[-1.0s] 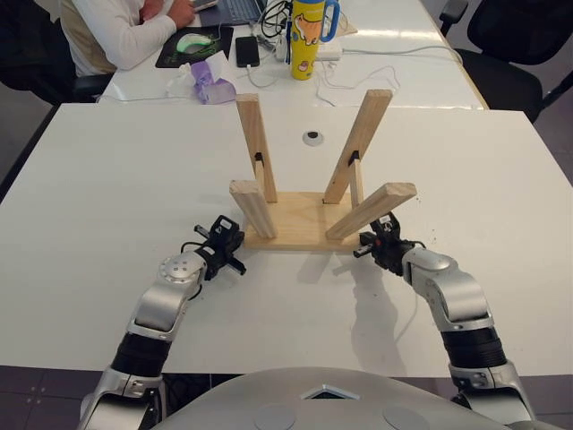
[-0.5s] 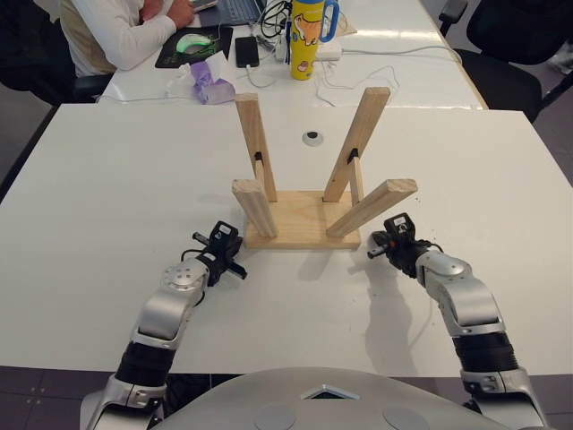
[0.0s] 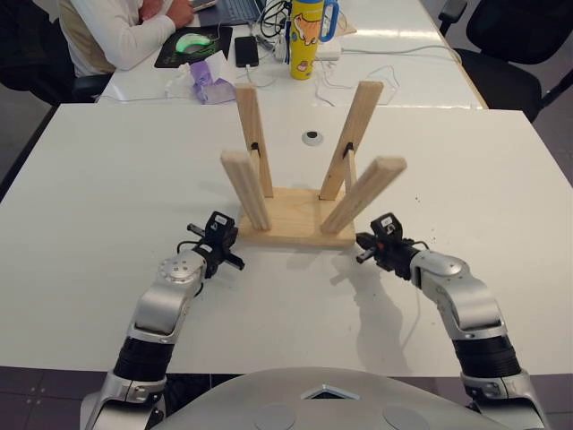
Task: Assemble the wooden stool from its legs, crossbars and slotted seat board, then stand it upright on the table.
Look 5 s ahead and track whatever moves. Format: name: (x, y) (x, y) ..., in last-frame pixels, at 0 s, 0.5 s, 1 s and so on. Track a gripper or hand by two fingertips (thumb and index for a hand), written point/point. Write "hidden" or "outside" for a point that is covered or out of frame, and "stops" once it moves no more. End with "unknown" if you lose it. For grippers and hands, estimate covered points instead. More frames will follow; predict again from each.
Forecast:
wooden stool: (303, 176) (296, 153) (293, 162) (294, 163) (297, 160) (300, 158) (299, 157) (296, 156) (301, 136) (306, 116) (303, 93)
left gripper: (235, 227)/(237, 231) (225, 188)/(227, 193) (215, 189)/(217, 193) (219, 196)/(222, 199) (231, 197)/(235, 200) (232, 191)/(236, 195) (229, 182)/(233, 186) (230, 196)/(234, 200) (229, 163)/(234, 166) (228, 130)/(234, 133) (229, 53)/(234, 56)
right gripper: (355, 237)/(357, 234) (361, 193)/(363, 188) (363, 186)/(365, 183) (358, 197)/(361, 193) (349, 212)/(353, 208) (350, 213)/(353, 208) (347, 214)/(351, 210) (345, 214)/(348, 210) (357, 186)/(360, 181) (368, 157)/(373, 153) (372, 121)/(377, 118)

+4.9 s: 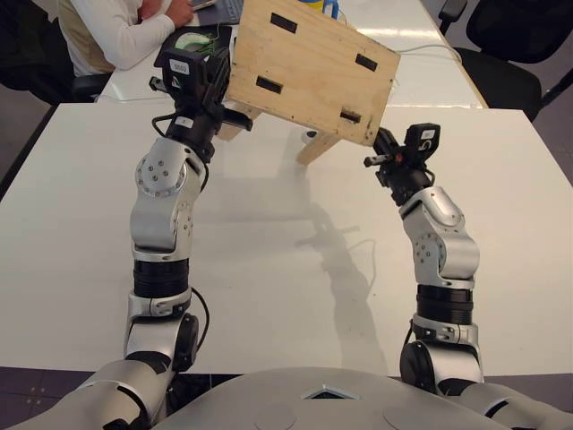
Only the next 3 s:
wooden stool: (306, 84) (292, 130) stops
left gripper: (223, 48)/(228, 52) (253, 70)/(259, 72) (133, 50)/(138, 50) (184, 163)/(188, 163) (191, 171)/(194, 171) stops
right gripper: (375, 132)/(381, 128) (360, 79)/(364, 76) (410, 79)/(415, 77) (389, 159)/(393, 157) (387, 166)/(390, 164) stops
human hand on the right: (184, 3)/(192, 6) (184, 3)/(192, 6) (199, 11)/(215, 21) (192, 26)/(209, 37) stops

